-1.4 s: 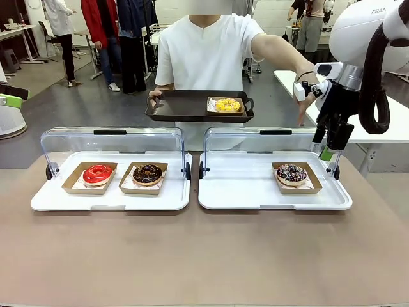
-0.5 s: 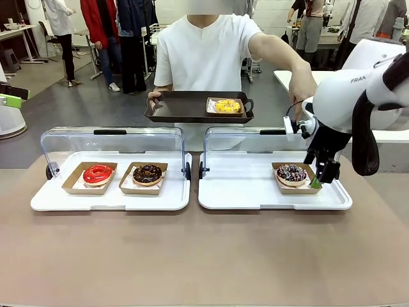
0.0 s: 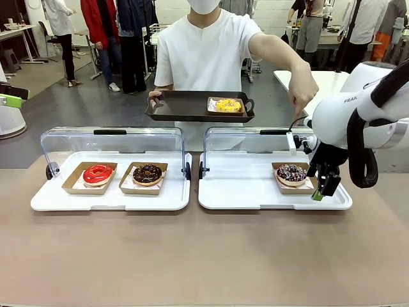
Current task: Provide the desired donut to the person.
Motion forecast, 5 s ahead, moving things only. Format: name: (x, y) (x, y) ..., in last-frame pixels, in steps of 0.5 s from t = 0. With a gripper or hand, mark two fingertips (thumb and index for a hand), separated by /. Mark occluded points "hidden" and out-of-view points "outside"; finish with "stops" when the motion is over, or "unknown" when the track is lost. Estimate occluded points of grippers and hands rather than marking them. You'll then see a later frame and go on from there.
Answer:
chocolate donut with pink and white sprinkles in a cardboard box: (297, 177) (297, 177) (297, 177) (297, 177) (297, 177) (297, 177) (297, 177) (297, 177) (298, 176) (294, 175) (295, 160)
hand on the right: (292, 102)/(296, 120) (295, 104)/(298, 121) (298, 105)/(300, 123) (296, 104)/(298, 116) (273, 99)/(277, 106) (249, 96)/(254, 110) (248, 94)/(254, 108) stops
robot's right gripper: (310, 178)/(316, 199) (310, 179)/(315, 199) (310, 177)/(315, 196) (310, 177)/(315, 196) (313, 178)/(317, 197) (314, 180)/(318, 198) (312, 185)/(314, 198) (311, 189)/(312, 195) (310, 192)/(310, 192) (307, 187)/(307, 187) (315, 185)/(315, 185)

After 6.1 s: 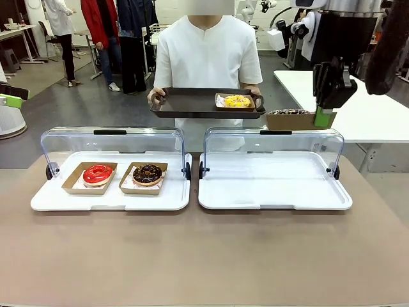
chocolate donut with pink and white sprinkles in a cardboard box: (300, 120) (301, 120) (301, 120) (301, 120) (299, 116) (288, 93) (218, 47) (173, 59) (177, 88) (179, 97) (180, 101)
black serving tray with handles: (208, 103) (207, 111) (206, 118) (206, 120) (207, 120) (208, 120) (209, 118) (208, 116) (208, 114) stops
yellow iced donut in a cardboard box: (235, 102) (238, 111) (239, 118) (240, 121) (241, 120) (242, 120) (243, 118) (243, 117) (242, 114) stops
hand on the left: (165, 94)/(154, 105) (159, 100)/(149, 112) (154, 105)/(145, 117) (153, 108)/(144, 119) (154, 108)/(145, 119) (155, 107)/(145, 119) (155, 106)/(146, 118) (155, 104)/(146, 117) (153, 101)/(146, 114) stops
hand on the right: (251, 91)/(258, 105) (257, 97)/(265, 109) (260, 101)/(268, 113) (260, 103)/(268, 116) (261, 103)/(269, 117) (262, 102)/(270, 118) (263, 102)/(272, 118) (263, 101)/(272, 117) (263, 99)/(272, 115) stops
robot's right gripper: (321, 124)/(321, 125) (322, 124)/(323, 124) (322, 124)/(323, 124) (322, 124)/(323, 124) (322, 124)/(323, 124) (308, 90)/(308, 91) (234, 48)/(234, 48) (186, 65)/(186, 66) (188, 93)/(188, 93) (196, 104)/(196, 104) (195, 106)/(196, 107)

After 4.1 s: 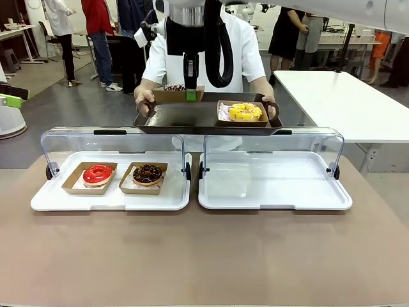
chocolate donut with pink and white sprinkles in a cardboard box: (178, 94) (179, 98) (181, 102) (182, 107) (185, 112) (183, 114) (181, 116) (179, 116) (185, 105) (216, 97) (258, 92)
black serving tray with handles: (208, 114) (208, 113) (208, 112) (207, 113) (208, 113) (206, 115) (204, 116) (202, 116) (206, 107) (232, 98) (267, 92)
yellow iced donut in a cardboard box: (242, 113) (242, 112) (242, 111) (242, 112) (242, 113) (241, 115) (238, 117) (236, 117) (238, 106) (261, 96) (291, 86)
hand on the left: (153, 100)/(146, 114) (153, 100)/(146, 113) (153, 99)/(146, 113) (153, 100)/(146, 113) (153, 100)/(146, 114) (151, 102)/(145, 116) (149, 104)/(142, 118) (147, 104)/(141, 118) (152, 95)/(145, 107) (180, 91)/(176, 104) (222, 90)/(228, 100)
hand on the right: (263, 98)/(272, 114) (262, 98)/(271, 114) (262, 97)/(270, 113) (261, 97)/(270, 113) (261, 98)/(271, 114) (261, 99)/(269, 116) (258, 99)/(267, 118) (256, 99)/(264, 117) (254, 93)/(263, 107) (266, 83)/(273, 91) (275, 76)/(285, 77)
robot's right gripper: (190, 98)/(190, 98) (196, 104)/(196, 104) (195, 107)/(195, 107) (195, 113)/(195, 114) (195, 108)/(195, 113) (194, 98)/(194, 113) (199, 98)/(202, 115) (249, 99)/(259, 118) (315, 103)/(325, 125) (319, 102)/(327, 124) (319, 102)/(327, 124)

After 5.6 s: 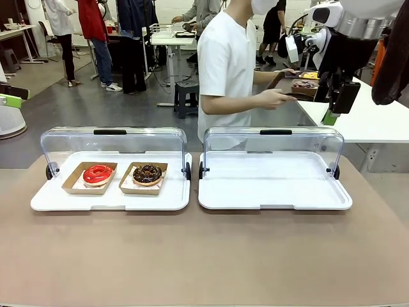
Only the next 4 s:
chocolate donut with pink and white sprinkles in a cardboard box: (308, 88) (328, 93) (340, 98) (351, 109) (360, 111) stops
black serving tray with handles: (304, 87) (322, 91) (331, 97) (342, 107) (350, 109) stops
yellow iced donut in a cardboard box: (311, 77) (318, 82) (327, 88) (340, 97) (348, 99) stops
hand on the left: (282, 91)/(296, 99) (316, 100)/(328, 105) (336, 106)/(344, 110) (345, 116)/(352, 122) (354, 117)/(363, 123) stops
hand on the right: (285, 70)/(296, 72) (289, 75)/(299, 80) (297, 81)/(305, 86) (313, 89)/(318, 94) (323, 91)/(323, 96) (325, 92)/(325, 98) stops
robot's right gripper: (319, 102)/(327, 123) (322, 95)/(329, 115) (376, 60)/(392, 77) (399, 92)/outside (399, 124)/outside (400, 121)/outside stops

